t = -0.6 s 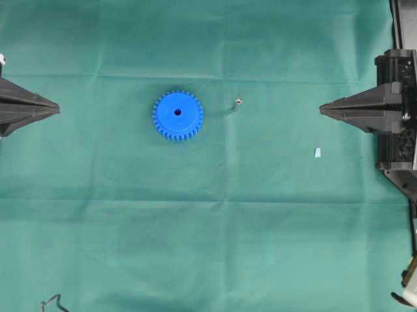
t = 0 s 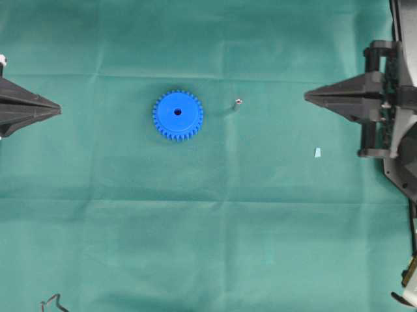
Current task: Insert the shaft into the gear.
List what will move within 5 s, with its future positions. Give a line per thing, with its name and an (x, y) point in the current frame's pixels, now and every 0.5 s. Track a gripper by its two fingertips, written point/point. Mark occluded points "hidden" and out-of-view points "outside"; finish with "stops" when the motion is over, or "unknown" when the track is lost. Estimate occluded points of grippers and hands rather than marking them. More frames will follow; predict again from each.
small metal shaft: (237, 104) (237, 104) (237, 104) (237, 104) (237, 101) (237, 98) (225, 97) (202, 97) (183, 98) (178, 104) (179, 108)
robot's right gripper: (333, 97)/(333, 95) (283, 102)/(290, 65) (253, 99)/(264, 69) (248, 106)/(260, 79) (252, 101)/(258, 87) (253, 100)/(256, 94) (249, 93)/(251, 85) (228, 94)/(231, 87) (190, 103)/(192, 95) (191, 108)/(193, 100) (191, 110)/(194, 103)

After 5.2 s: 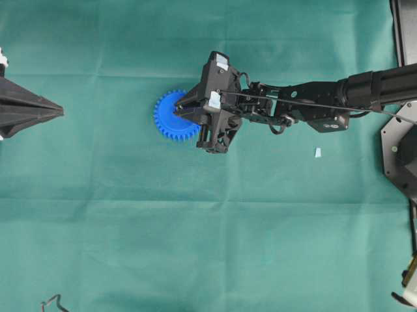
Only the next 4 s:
robot's right gripper: (192, 111)/(194, 103) (191, 111)/(193, 104) (187, 125)/(198, 90) (190, 110)/(200, 73) (222, 103)/(231, 63) (287, 103)/(294, 60) (306, 109)/(312, 68) stops

